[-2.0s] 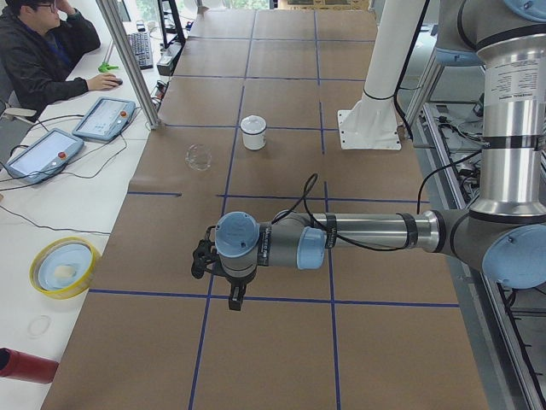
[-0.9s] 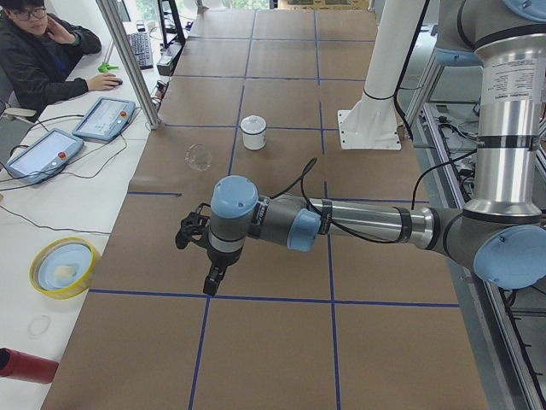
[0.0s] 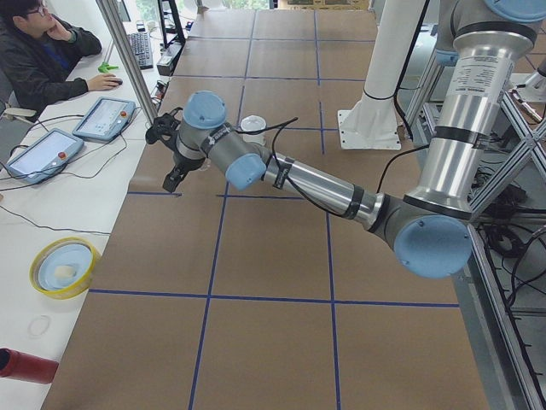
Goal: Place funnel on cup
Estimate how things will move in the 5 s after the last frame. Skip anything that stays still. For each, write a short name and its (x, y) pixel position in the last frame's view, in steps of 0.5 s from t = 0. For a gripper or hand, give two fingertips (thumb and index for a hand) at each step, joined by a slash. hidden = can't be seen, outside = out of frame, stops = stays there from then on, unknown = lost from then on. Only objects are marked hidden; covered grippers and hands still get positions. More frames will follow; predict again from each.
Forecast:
human hand on the left: (49, 32)/(49, 17) (50, 31)/(50, 16) (52, 30)/(52, 16) (53, 29)/(54, 15) (53, 29)/(54, 15) (53, 29)/(54, 15) (82, 31)/(87, 22) (117, 34)/(126, 30) (132, 36)/(143, 34) stops
robot's left gripper: (182, 153)/(195, 132) (225, 115)/(229, 98) (247, 119)/(246, 105) (254, 125)/(253, 112) (255, 124)/(254, 112) (254, 124)/(253, 112) (251, 124)/(250, 112) (251, 126)/(250, 114) (251, 125)/(251, 118) (252, 123)/(251, 118) (249, 116)/(249, 111)

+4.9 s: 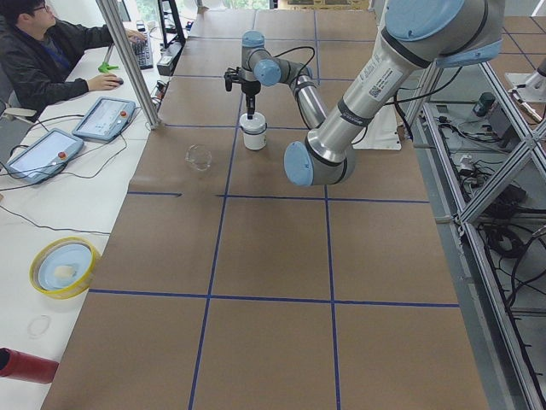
white round lid: (253, 120) (261, 130) (270, 140) (273, 150) (277, 160) stops
human hand on the left: (133, 39)/(146, 38) (133, 39)/(145, 37) (133, 38)/(145, 37) (115, 40)/(124, 38) (97, 41)/(103, 40) outside outside outside outside outside outside
human hand on the right: (113, 75)/(121, 79) (113, 75)/(121, 79) (113, 75)/(121, 79) (105, 65)/(112, 67) (97, 56)/(103, 55) outside outside outside outside outside outside
robot's left gripper: (250, 119)/(249, 114) (254, 118)/(254, 113) (267, 140)/(267, 134) (274, 156)/(274, 151) (274, 158)/(275, 153) (273, 155)/(274, 142) (252, 141)/(250, 123) (232, 140)/(223, 120) (216, 150)/(203, 132) (204, 158)/(192, 142) (197, 157)/(186, 143)

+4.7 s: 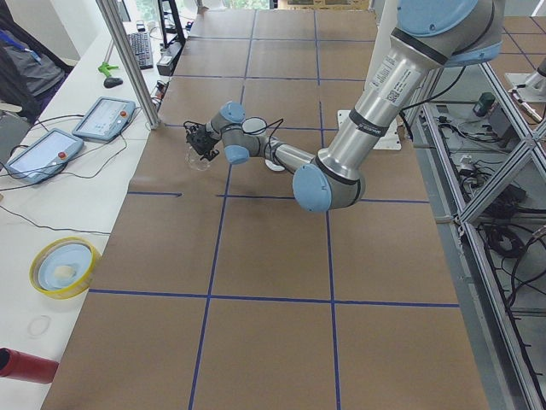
clear funnel: (199, 157) (199, 157) (201, 149) (207, 121) (214, 93) (226, 93) (241, 104) (253, 114) (254, 117) (254, 120) (254, 122)
robot's left gripper: (201, 159)/(189, 143) (194, 156)/(185, 145) (189, 149)/(187, 146) (188, 129)/(188, 128) (202, 87)/(201, 86) (225, 77)/(225, 77) (247, 99)/(247, 99) (246, 111)/(246, 111) (248, 118)/(248, 117) (250, 118)/(247, 115) (245, 116)/(241, 103)

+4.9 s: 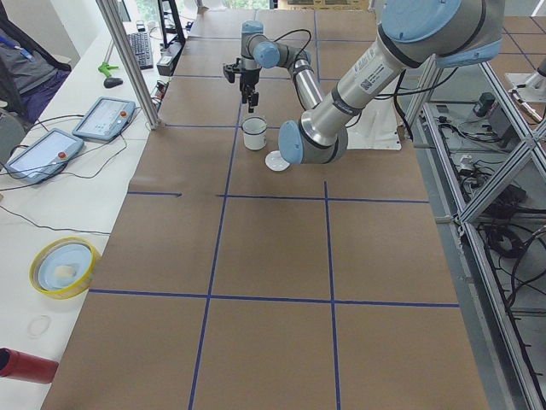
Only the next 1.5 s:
robot's left gripper: (249, 113)/(244, 103) (216, 143)/(221, 129) (190, 247)/(207, 224) (227, 314)/(238, 283)

